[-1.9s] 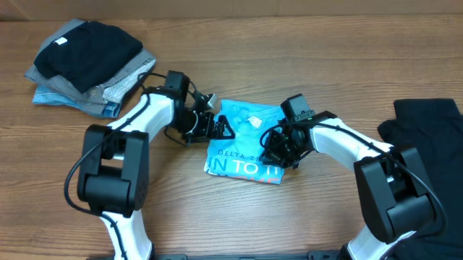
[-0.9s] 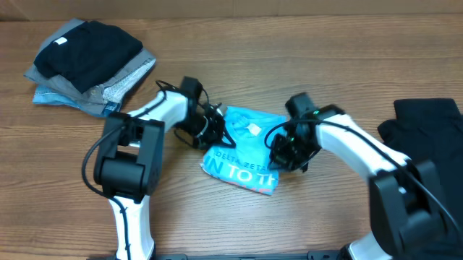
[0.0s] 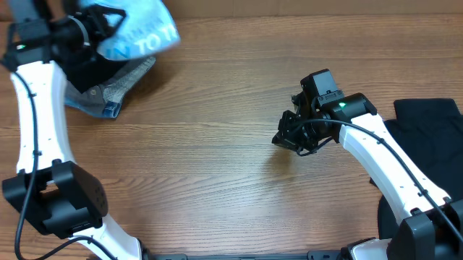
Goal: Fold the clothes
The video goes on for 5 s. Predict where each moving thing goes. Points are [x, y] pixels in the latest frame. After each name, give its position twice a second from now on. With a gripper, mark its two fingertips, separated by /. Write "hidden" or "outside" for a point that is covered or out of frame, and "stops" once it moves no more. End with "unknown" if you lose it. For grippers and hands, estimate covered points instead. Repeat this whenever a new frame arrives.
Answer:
folded light blue printed T-shirt: [130, 25] [99, 21] [92, 33] [88, 36] [85, 36] [85, 37] [92, 42] [93, 46] stops
robot's left gripper: [115, 14]/[117, 13] [84, 11]/[85, 10] [82, 34]/[84, 33] [53, 50]/[58, 38] [79, 62]/[91, 51] [90, 58]/[91, 58] [93, 58]/[93, 57] [87, 72]/[97, 58] [61, 45]/[65, 43] [68, 47]/[69, 47] [55, 52]/[69, 42]
robot's right gripper: [273, 143]/[275, 143] [275, 149]/[276, 149] [266, 158]/[267, 159] [266, 158]/[267, 158] [265, 156]/[266, 156] [266, 156]/[266, 156] [267, 155]/[267, 155] stops

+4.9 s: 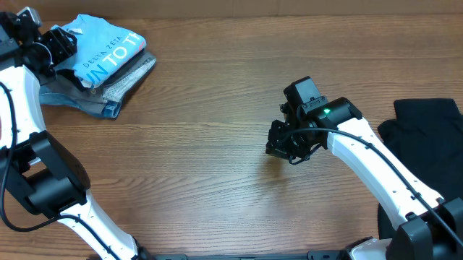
robot's left gripper: [58, 51]/[74, 40] [62, 36]/[62, 35] [53, 40]/[71, 31] [77, 37]/[78, 37] [79, 65]/[86, 61] [31, 36]/[64, 19] [52, 128]/[99, 110] [54, 151]/[104, 134] stops
robot's right gripper: [267, 152]/[268, 153] [266, 151]/[268, 152] [267, 152]/[268, 152] [266, 150]/[267, 151] [268, 155]/[270, 156] [268, 140]/[269, 140] [291, 116]/[321, 111] [299, 133]/[338, 126] [302, 129]/[342, 123] [339, 137]/[382, 132] [319, 151]/[355, 144]

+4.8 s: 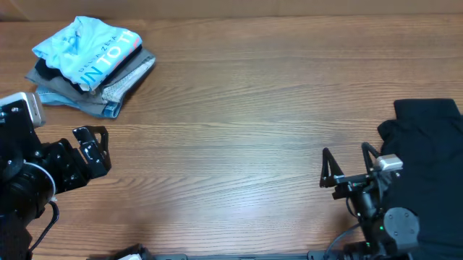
robot's left gripper: [54, 151]/[104, 133] [54, 150]/[104, 133] [54, 150]/[104, 133] [73, 140]/[125, 134] [85, 98]/[138, 103] [109, 137]/[154, 142] [128, 151]/[167, 155] stops
robot's right gripper: [325, 150]/[363, 144] [314, 153]/[349, 145] stops

